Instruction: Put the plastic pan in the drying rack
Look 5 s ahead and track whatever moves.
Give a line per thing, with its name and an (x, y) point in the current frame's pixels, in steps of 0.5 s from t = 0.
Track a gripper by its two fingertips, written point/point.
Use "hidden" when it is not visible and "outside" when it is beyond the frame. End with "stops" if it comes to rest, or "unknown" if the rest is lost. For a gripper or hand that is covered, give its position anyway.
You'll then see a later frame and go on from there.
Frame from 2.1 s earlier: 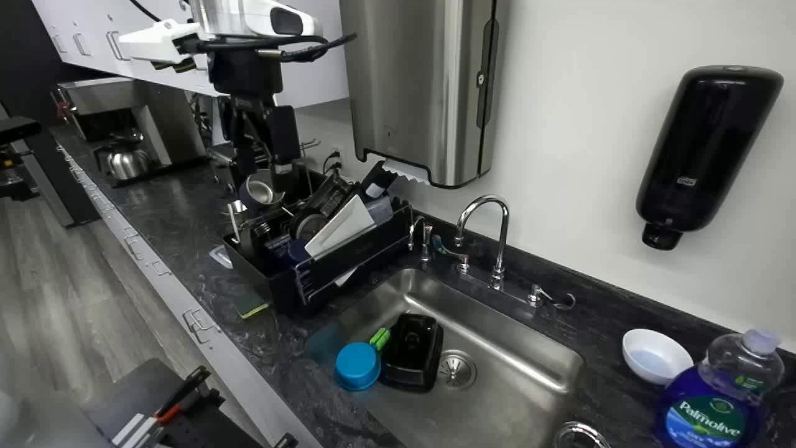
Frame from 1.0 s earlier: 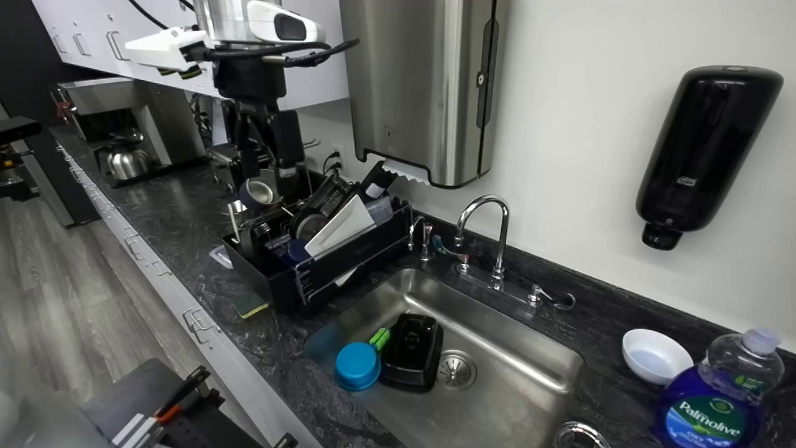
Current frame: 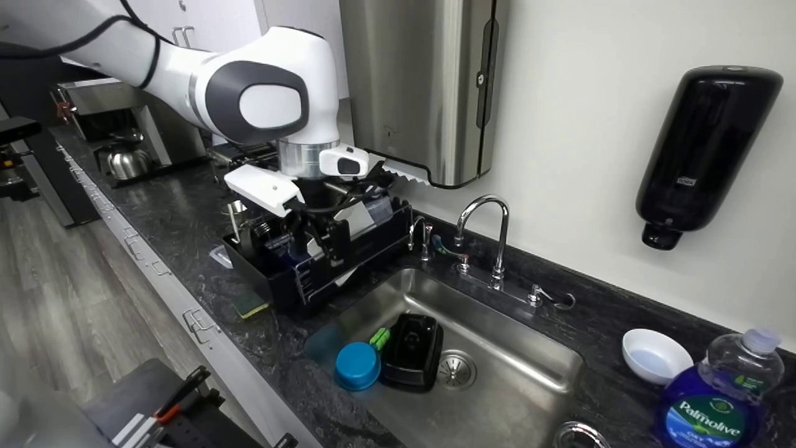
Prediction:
gripper: (336, 273)/(305, 255) (343, 286)/(312, 268) (343, 290)/(312, 271) (361, 340)/(336, 317) (376, 345)/(350, 323) (375, 350)/(349, 328) (381, 346)/(355, 325) (391, 344)/(364, 325) (394, 343)/(368, 324) (393, 340)/(366, 321) (385, 340)/(358, 322)

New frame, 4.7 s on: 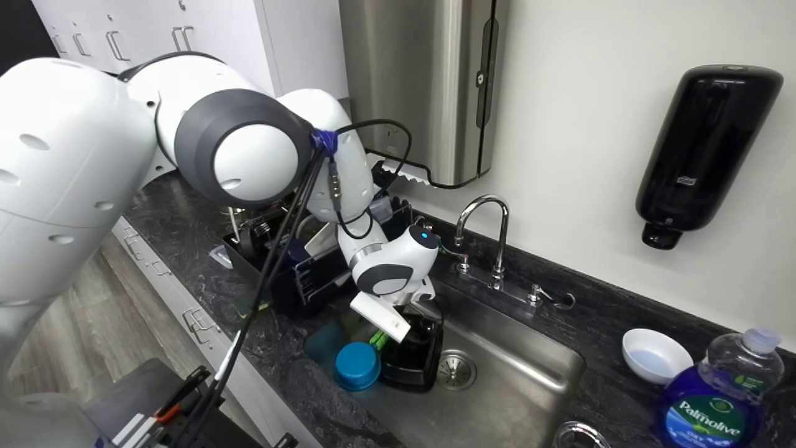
black plastic container: (410, 352) (413, 353) (415, 354) (418, 356) (428, 365) (437, 373) stops
gripper: (391, 340)/(364, 321) (378, 342)/(352, 324) (379, 349)/(352, 333) (390, 346)/(362, 333) (413, 349)/(384, 336) (409, 348)/(381, 333) (407, 347)/(379, 331) (407, 347)/(380, 331) (404, 348)/(377, 332) (399, 343)/(373, 328) (393, 346)/(367, 331)

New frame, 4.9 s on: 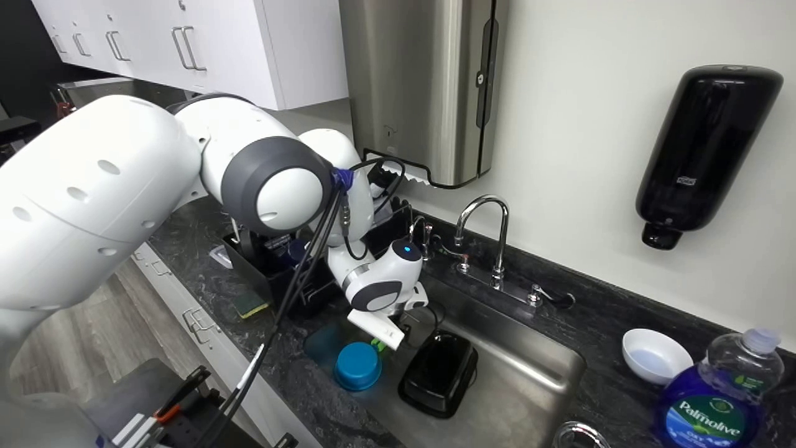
blue plastic pan with green handle: (361, 362) (361, 362) (364, 362) (372, 362) (375, 361) (373, 354) (374, 347) (378, 334) (379, 321) stops
gripper: (393, 345)/(367, 330) (387, 345)/(372, 336) (386, 344)/(378, 339) (399, 341)/(390, 336) (398, 337)/(388, 333) (395, 326)/(385, 323) (393, 316)/(383, 313) (396, 302)/(386, 300) (391, 281)/(380, 280) (384, 278)/(372, 277) (378, 277)/(365, 278)

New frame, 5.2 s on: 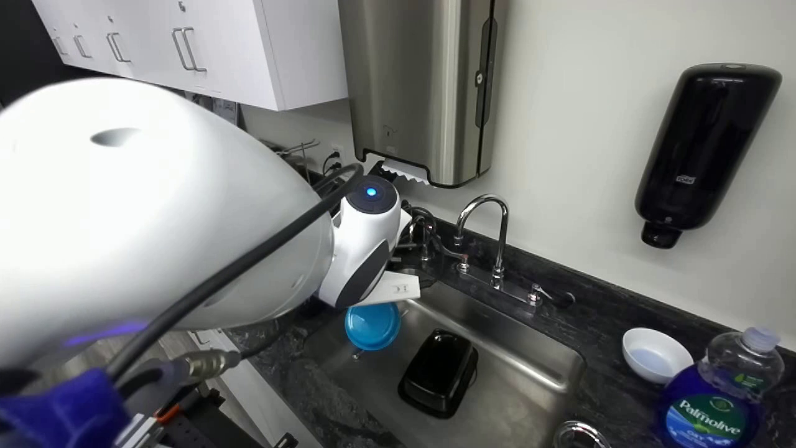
blue plastic pan with green handle: (373, 317) (361, 302) (361, 299) (362, 302) (358, 288) (352, 270) (347, 251) (330, 218) (312, 184) (304, 180) (296, 177)
gripper: (377, 275)/(364, 277) (364, 264)/(352, 266) (366, 262)/(354, 264) (369, 264)/(357, 266) (369, 265)/(357, 267) (367, 262)/(355, 264) (347, 215)/(335, 219) (329, 170)/(318, 176) (300, 142)/(288, 149) (285, 151)/(273, 159) (285, 144)/(274, 152)

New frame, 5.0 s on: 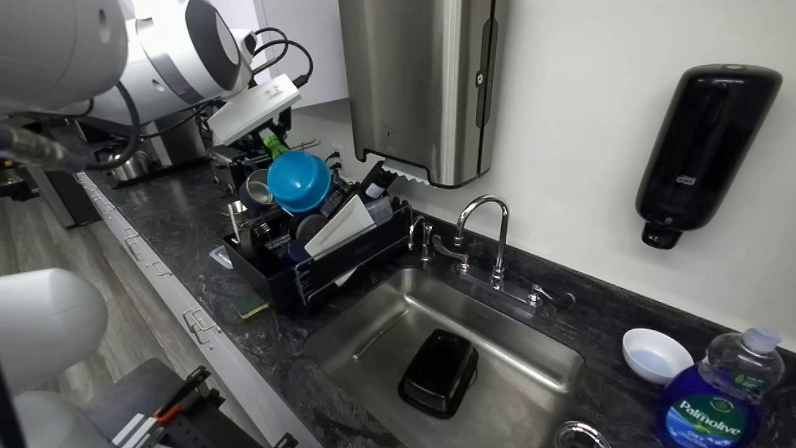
blue plastic pan with green handle: (296, 177) (304, 174) (306, 177) (306, 179) (306, 181) (306, 184) (305, 185) (304, 187) (305, 188) stops
gripper: (285, 144)/(274, 152) (294, 146)/(283, 153) (296, 148)/(285, 155) (295, 152)/(284, 158) (294, 151)/(283, 157) (293, 152)/(282, 157) (291, 156)/(280, 161) (295, 152)/(284, 156) (302, 152)/(292, 156) (301, 163)/(290, 166) (299, 168)/(289, 171)

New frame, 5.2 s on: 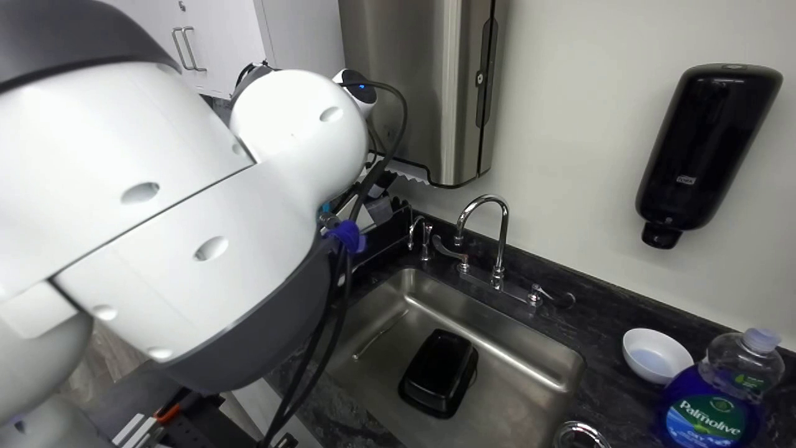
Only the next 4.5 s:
gripper: (300, 170)/(289, 172) (303, 171)/(292, 174) (308, 176)/(298, 179) (305, 179)/(294, 182) (302, 181)/(293, 183) (310, 181)/(301, 183) stops

